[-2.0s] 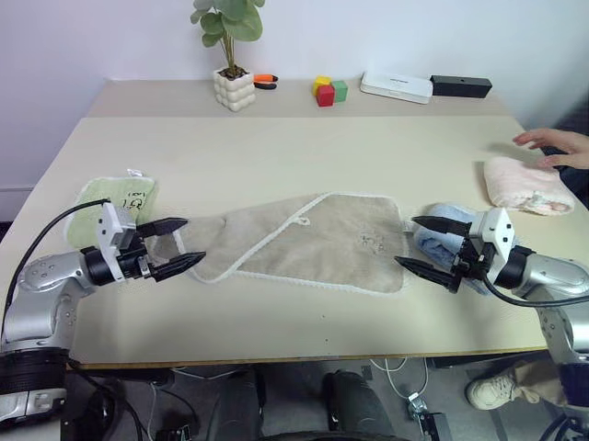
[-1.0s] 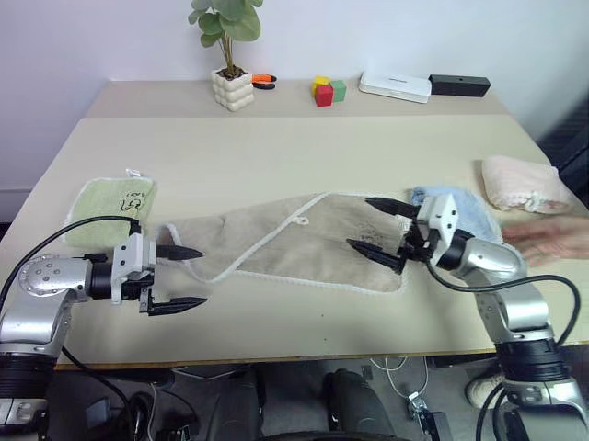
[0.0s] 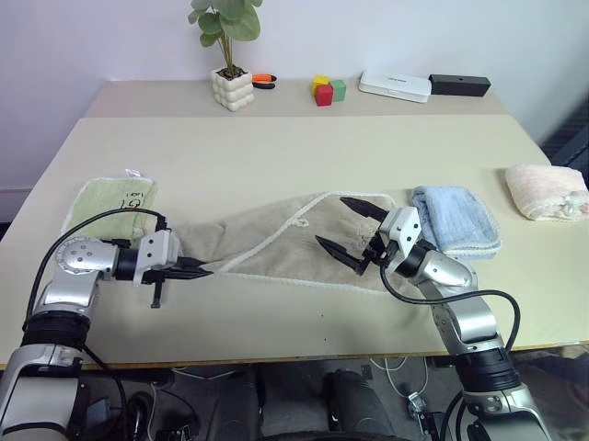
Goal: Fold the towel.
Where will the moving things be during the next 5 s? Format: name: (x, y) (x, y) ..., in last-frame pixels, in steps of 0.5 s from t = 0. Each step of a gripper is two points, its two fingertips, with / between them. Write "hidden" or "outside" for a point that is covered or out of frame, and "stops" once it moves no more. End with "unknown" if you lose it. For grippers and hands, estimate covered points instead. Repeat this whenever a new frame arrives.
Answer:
beige towel with white trim: (294, 243) (293, 243) (293, 243) (293, 242) (291, 241) (292, 242) (293, 234) (293, 191) (286, 153) (280, 204) (283, 240)
left gripper: (209, 264)/(214, 273) (203, 264)/(202, 285) (208, 263)/(210, 272) (202, 232)/(204, 237) (196, 222)/(201, 227) (195, 227)/(201, 232) (193, 219)/(198, 223) (182, 154)/(187, 157) (170, 115)/(176, 118) (170, 199)/(176, 205) (167, 255)/(170, 262)
right gripper: (340, 198)/(315, 236) (338, 195)/(313, 232) (339, 196)/(314, 232) (340, 195)/(315, 232) (351, 195)/(335, 220) (361, 197)/(356, 209) (370, 188)/(372, 191) (386, 133)/(386, 138) (394, 120)/(392, 125) (375, 225)/(372, 232) (393, 265)/(388, 272)

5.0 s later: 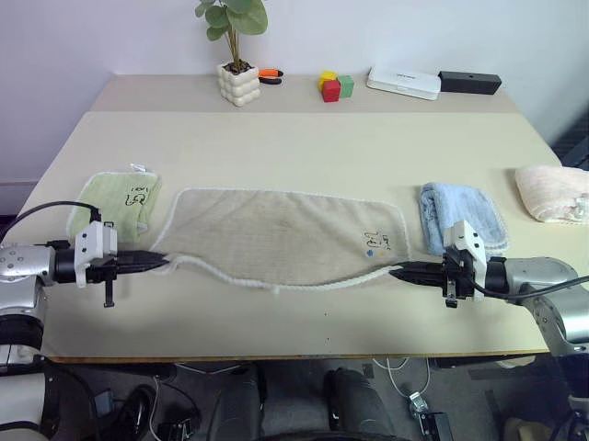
left gripper: (167, 255)/(170, 262) (152, 275)/(155, 281) (164, 228)/(169, 233) (173, 206)/(178, 210) (181, 204)/(186, 209) (186, 205)/(190, 209) (178, 190)/(200, 217) (204, 162)/(212, 168) (232, 166)/(236, 168) (217, 188)/(220, 189) (197, 188)/(200, 188)
right gripper: (393, 265)/(388, 272) (410, 281)/(405, 289) (406, 234)/(401, 241) (397, 212)/(393, 217) (395, 210)/(391, 216) (388, 210)/(385, 216) (396, 198)/(377, 229) (380, 180)/(370, 193) (362, 182)/(359, 186) (371, 208)/(368, 213) (376, 209)/(371, 213)

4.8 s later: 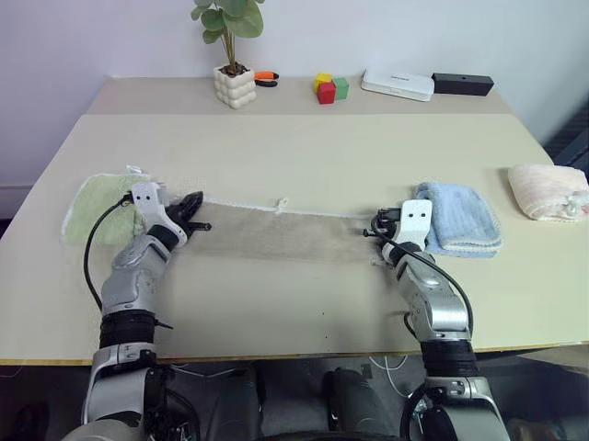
beige towel with white trim: (285, 234) (285, 234) (285, 234) (285, 234) (285, 234) (285, 233) (281, 224) (283, 225) (278, 229) (266, 228) (255, 228)
left gripper: (200, 192)/(203, 193) (192, 181)/(196, 181) (218, 175)/(242, 193) (232, 200)/(243, 229) (235, 209)/(242, 242) (229, 207)/(238, 240) (229, 201)/(241, 234) (230, 196)/(243, 229) (221, 201)/(232, 234) (211, 209)/(221, 242) (207, 213)/(219, 247)
right gripper: (378, 212)/(375, 218) (374, 205)/(366, 207) (404, 213)/(378, 209) (403, 243)/(398, 250) (397, 249)/(400, 260) (389, 235)/(391, 243) (391, 199)/(392, 206) (397, 210)/(399, 217) (379, 217)/(381, 222) (339, 211)/(339, 216) (297, 228)/(294, 232)

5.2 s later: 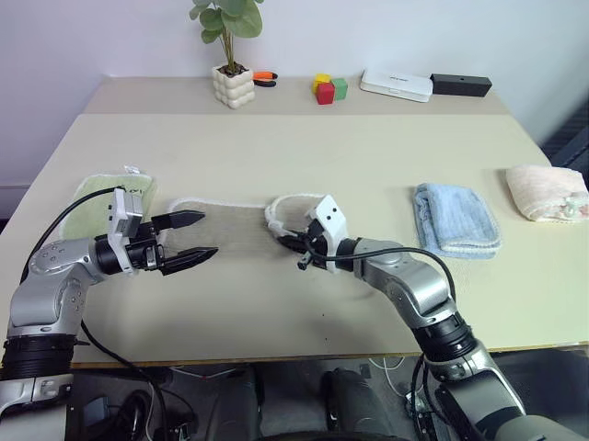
beige towel with white trim: (251, 228) (250, 228) (249, 228) (249, 228) (247, 228) (242, 229) (244, 229) (244, 229) (251, 228) (257, 226) (279, 218)
left gripper: (205, 215)/(218, 249) (205, 215)/(219, 249) (208, 208)/(223, 242) (208, 212)/(224, 242) (193, 238)/(207, 249) (202, 239)/(200, 248) (182, 244)/(177, 270) (171, 240)/(168, 268) (175, 228)/(175, 255) (198, 227)/(197, 237) (259, 203)/(257, 210)
right gripper: (281, 234)/(276, 239) (275, 229)/(258, 243) (291, 179)/(276, 191) (297, 188)/(293, 191) (288, 208)/(285, 211) (270, 225)/(268, 229) (292, 173)/(281, 194) (321, 194)/(307, 239) (321, 193)/(306, 238) (336, 196)/(321, 240) (387, 203)/(370, 244)

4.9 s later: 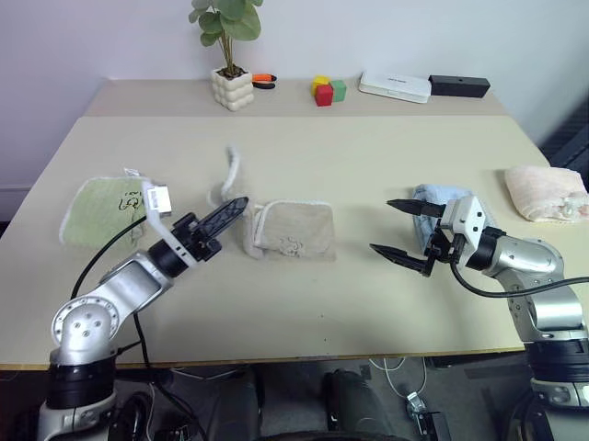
beige towel with white trim: (276, 217) (291, 224) stops
left gripper: (248, 198)/(247, 204) (303, 227)/(301, 232) (325, 246)/(325, 253) (319, 243)/(331, 267) (273, 186)/(284, 189) (281, 190)/(286, 190) (284, 201)/(288, 201) (273, 205)/(277, 205) (250, 194)/(271, 202) (242, 193)/(262, 218) (234, 189)/(252, 224)
right gripper: (387, 202)/(370, 244) (390, 204)/(370, 244) (392, 199)/(370, 239) (387, 181)/(363, 221) (346, 172)/(332, 187) (295, 204)/(291, 207) (320, 212)/(317, 215) (331, 213)/(328, 217) (371, 189)/(343, 196) (344, 211)/(342, 220) (326, 230)/(333, 239)

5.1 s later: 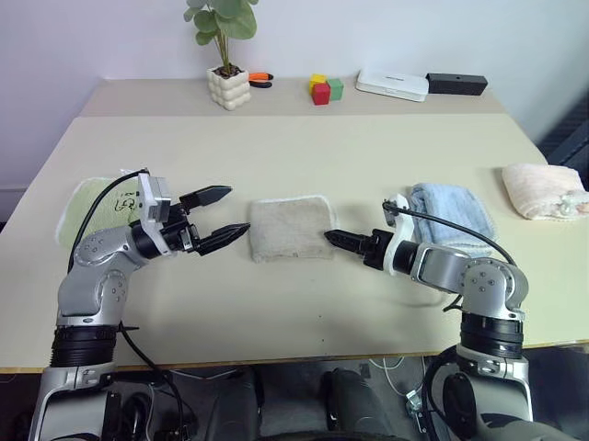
beige towel with white trim: (293, 228) (290, 228) (325, 201) (396, 169) (429, 186) (463, 204) (472, 210) (478, 213) stops
left gripper: (232, 188)/(250, 224) (231, 195)/(251, 231) (236, 189)/(256, 223) (250, 179)/(268, 214) (262, 180)/(279, 215) (274, 180)/(290, 217) (274, 182)/(290, 218) (277, 182)/(294, 217) (271, 182)/(288, 217) (251, 184)/(268, 221) (232, 210)/(248, 247)
right gripper: (324, 233)/(331, 242) (306, 233)/(312, 240) (339, 204)/(343, 211) (401, 167)/(403, 176) (424, 188)/(427, 196) (448, 210)/(450, 217) (446, 213)/(455, 227) (447, 212)/(466, 238) (442, 213)/(455, 244) (404, 197)/(398, 232) (356, 215)/(346, 260)

